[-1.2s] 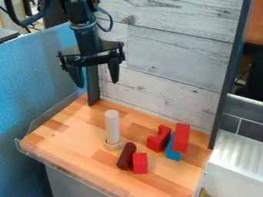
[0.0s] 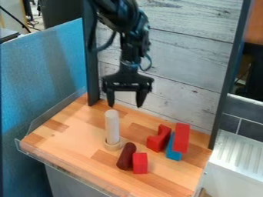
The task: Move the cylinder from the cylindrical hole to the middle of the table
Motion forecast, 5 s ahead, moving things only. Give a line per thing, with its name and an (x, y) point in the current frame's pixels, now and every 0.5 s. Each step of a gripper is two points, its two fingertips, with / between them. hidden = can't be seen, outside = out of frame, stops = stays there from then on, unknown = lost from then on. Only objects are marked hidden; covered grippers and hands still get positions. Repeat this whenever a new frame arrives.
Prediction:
pale wooden cylinder: (112, 127) (112, 127) (111, 127) (111, 127) (111, 127) (112, 127) (113, 127) (115, 127) (120, 121) (130, 108) (135, 108)
black robot gripper: (111, 107)/(139, 107) (116, 113)/(142, 114) (115, 113)/(142, 112) (108, 109)/(136, 107) (104, 110)/(131, 108) (100, 111)/(127, 110) (102, 114)/(125, 113) (104, 117)/(124, 116) (109, 113)/(127, 112) (119, 101)/(137, 100) (126, 100)/(143, 99)

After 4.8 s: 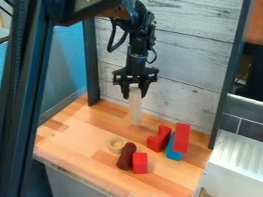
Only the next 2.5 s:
pale wooden cylinder: (135, 106) (134, 110) (133, 113) stops
black robot gripper: (126, 99)/(143, 98) (125, 102)/(143, 101) (118, 93)/(138, 90) (105, 71)/(129, 64) (102, 69)/(127, 61) (101, 67)/(125, 59)

